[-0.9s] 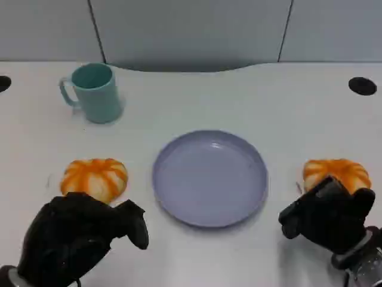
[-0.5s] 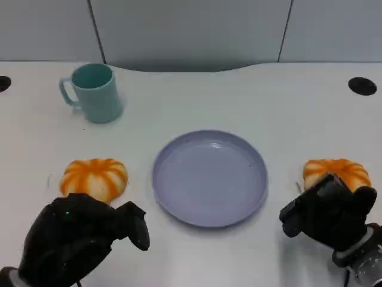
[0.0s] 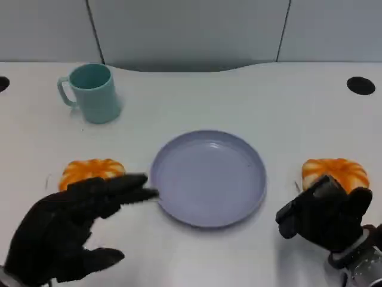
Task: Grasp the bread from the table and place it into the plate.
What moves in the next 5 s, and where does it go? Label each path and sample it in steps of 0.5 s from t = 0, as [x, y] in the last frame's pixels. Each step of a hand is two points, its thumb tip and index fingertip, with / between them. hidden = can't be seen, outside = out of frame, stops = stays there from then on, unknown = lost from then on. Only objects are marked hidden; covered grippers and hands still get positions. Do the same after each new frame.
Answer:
orange-striped bread roll: [94, 183] [94, 183] [94, 183] [94, 183] [95, 179] [110, 104] [207, 72] [211, 167] stops
left robot hand: [121, 255]/[156, 193] [109, 182]/[104, 59] [102, 194]/[103, 109] [98, 201]/[102, 149] [104, 191]/[104, 157] [121, 125]/[118, 85] [213, 102]/[214, 54] [200, 178]/[216, 120] [170, 220]/[192, 161] [140, 262]/[167, 202] [122, 286]/[153, 227]
right robot hand: [287, 235]/[303, 206] [289, 232]/[305, 203] [293, 241]/[308, 208] [296, 247]/[310, 212] [297, 244]/[311, 210] [292, 227]/[308, 198] [282, 217]/[303, 188] [280, 219]/[300, 187] [289, 221]/[308, 189] [299, 223]/[316, 192] [304, 224]/[321, 193]

